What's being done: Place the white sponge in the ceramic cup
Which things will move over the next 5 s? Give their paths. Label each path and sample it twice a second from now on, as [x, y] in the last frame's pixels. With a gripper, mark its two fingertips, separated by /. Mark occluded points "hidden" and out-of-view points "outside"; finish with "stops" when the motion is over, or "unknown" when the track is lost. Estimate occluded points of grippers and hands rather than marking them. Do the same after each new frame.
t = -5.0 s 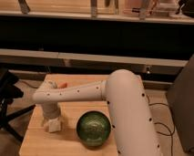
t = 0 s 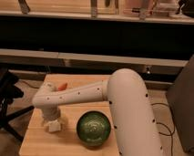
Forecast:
white sponge: [55, 126] [55, 124] [55, 122] [56, 121] [56, 119] [56, 117] [57, 115] [57, 113] [57, 112] [58, 110] [58, 108]
robot's right gripper: [66, 125]/[45, 127] [67, 121]/[46, 124] [67, 121]/[46, 124] [63, 123]/[50, 125] [58, 123]/[55, 124] [58, 123]/[56, 123] [58, 121]/[57, 121] [60, 116]/[58, 116] [61, 112]/[58, 112] [66, 109]/[53, 109] [67, 106]/[53, 106]

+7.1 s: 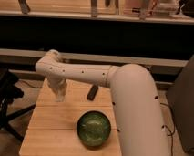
white sponge: [60, 97] [72, 95] [84, 92] [91, 91] [104, 90] [109, 91] [113, 93] [117, 94] [120, 94] [124, 94] [126, 94]
robot's right gripper: [63, 96]/[62, 96] [75, 93]/[73, 92] [88, 90]/[87, 90] [94, 89]/[93, 89] [107, 88]/[105, 88] [112, 90]/[111, 89] [117, 93]/[115, 92] [121, 93]/[119, 92] [125, 93]/[123, 92] [129, 94]/[127, 93] [131, 94]/[129, 93]

